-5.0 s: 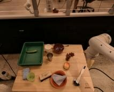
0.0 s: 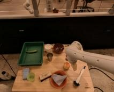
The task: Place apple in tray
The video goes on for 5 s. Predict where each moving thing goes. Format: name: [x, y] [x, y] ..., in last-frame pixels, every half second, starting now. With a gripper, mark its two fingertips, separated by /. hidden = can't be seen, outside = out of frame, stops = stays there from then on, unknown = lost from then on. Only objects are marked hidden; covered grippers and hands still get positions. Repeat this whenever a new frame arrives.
robot's right gripper: [75, 70]/[67, 59] [74, 70]/[67, 60] [74, 70]/[66, 60] [73, 71]/[66, 61] [73, 71]/[65, 61] [73, 71]/[65, 61] [73, 71]/[66, 61] [73, 71]/[66, 61] [72, 71]/[66, 61] [72, 71]/[66, 60] [72, 71]/[67, 60]

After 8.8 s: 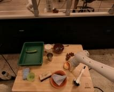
red-yellow apple: [67, 66] [66, 67] [65, 67] [64, 68] [63, 68] [63, 68] [64, 68] [64, 68] [64, 68] [63, 68] [64, 66]
robot's right gripper: [71, 71]/[67, 62] [70, 69]/[69, 65] [70, 67]/[69, 65] [71, 68]/[68, 62] [72, 71]/[68, 60] [72, 71]/[67, 60] [70, 72]/[63, 62] [68, 73]/[61, 64] [65, 70]/[62, 68] [64, 69]/[64, 69] [64, 67]/[63, 67]

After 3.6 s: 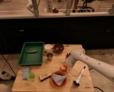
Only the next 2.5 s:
red-yellow apple: [64, 68] [64, 68] [64, 67] [64, 65] [61, 63] [58, 61]
robot's right gripper: [68, 72]/[61, 65] [64, 70]/[63, 68] [64, 69]/[64, 69] [64, 67]/[63, 66] [61, 64]/[60, 64] [55, 61]/[54, 60]

